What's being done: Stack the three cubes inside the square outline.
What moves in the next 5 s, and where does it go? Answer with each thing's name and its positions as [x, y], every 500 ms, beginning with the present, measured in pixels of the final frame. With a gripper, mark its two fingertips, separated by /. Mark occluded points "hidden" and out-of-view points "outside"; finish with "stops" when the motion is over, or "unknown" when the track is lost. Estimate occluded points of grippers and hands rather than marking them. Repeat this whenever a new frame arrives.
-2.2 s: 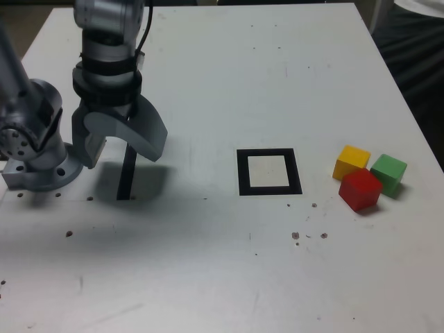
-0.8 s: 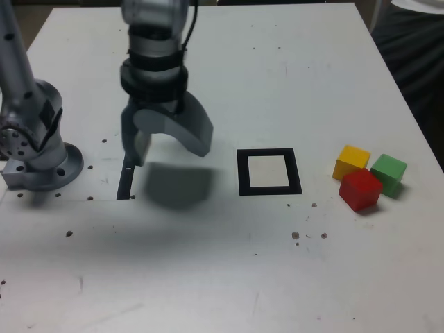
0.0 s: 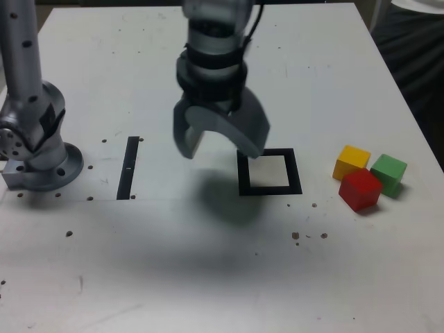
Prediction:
red cube: [360, 190] [360, 190] [360, 190] [360, 190] [360, 190] [360, 190] [360, 190] [353, 183] [334, 162] [314, 150] [296, 153]
yellow cube: [351, 164] [351, 164] [351, 164] [351, 164] hidden hidden hidden hidden hidden [343, 156] [343, 156]
gripper: [255, 169]/[194, 151] [301, 177]/[241, 148] [338, 197]/[280, 158] [370, 214]/[309, 176] [373, 218]/[312, 185] [376, 231]/[317, 199] [365, 223]/[322, 202] [358, 217]/[335, 206] [345, 202]/[321, 192] [317, 174]/[292, 166] [286, 175]/[261, 173]

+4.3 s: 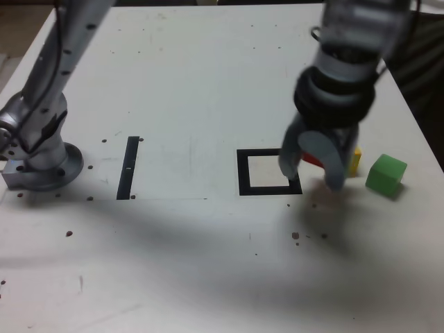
red cube: [321, 148] [302, 152] [284, 155] [265, 158] [265, 161] stops
yellow cube: [343, 156] [343, 156] [343, 156] [343, 156] [343, 156] [343, 156] [343, 156] [343, 156] [341, 156] [337, 154] [323, 140]
gripper: [326, 182]/[302, 173] [293, 172]/[268, 170] [279, 181]/[255, 180] [283, 185]/[252, 184] [310, 186]/[250, 183] [302, 143]/[240, 144] [352, 138]/[288, 137] [368, 149]/[309, 146] [354, 167]/[311, 162] [334, 164]/[314, 162] [327, 154]/[306, 152]

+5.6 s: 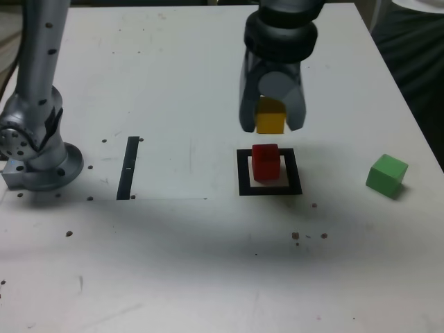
yellow cube: [271, 115] [266, 131] [266, 141] [265, 145] stops
green cube: [386, 176] [386, 176] [386, 176] [386, 176] [386, 176] [386, 176] [386, 176] [386, 176] [386, 176] [377, 163] [366, 148]
gripper: [279, 129]/[256, 127] [275, 147]/[253, 144] [289, 156]/[251, 151] [307, 155]/[246, 148] [304, 114]/[242, 115] [369, 110]/[301, 108] [423, 169]/[353, 149] [417, 200]/[357, 171] [390, 196]/[357, 180] [383, 188]/[362, 178] [382, 188]/[361, 178]

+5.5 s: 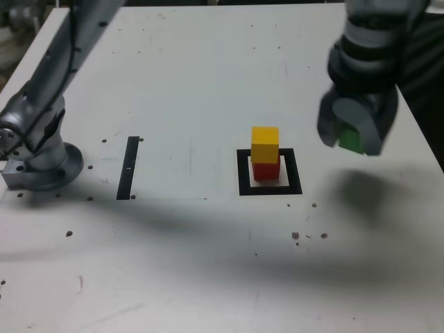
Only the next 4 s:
green cube: [355, 133] [304, 107] [273, 109] [267, 114] [266, 119] [268, 126] stops
gripper: [366, 149]/[343, 142] [313, 115]/[289, 113] [282, 122]/[258, 121] [278, 125]/[254, 124] [310, 128]/[251, 126] [309, 129]/[246, 126] [273, 107]/[207, 105] [207, 120]/[142, 116] [173, 157]/[111, 152]

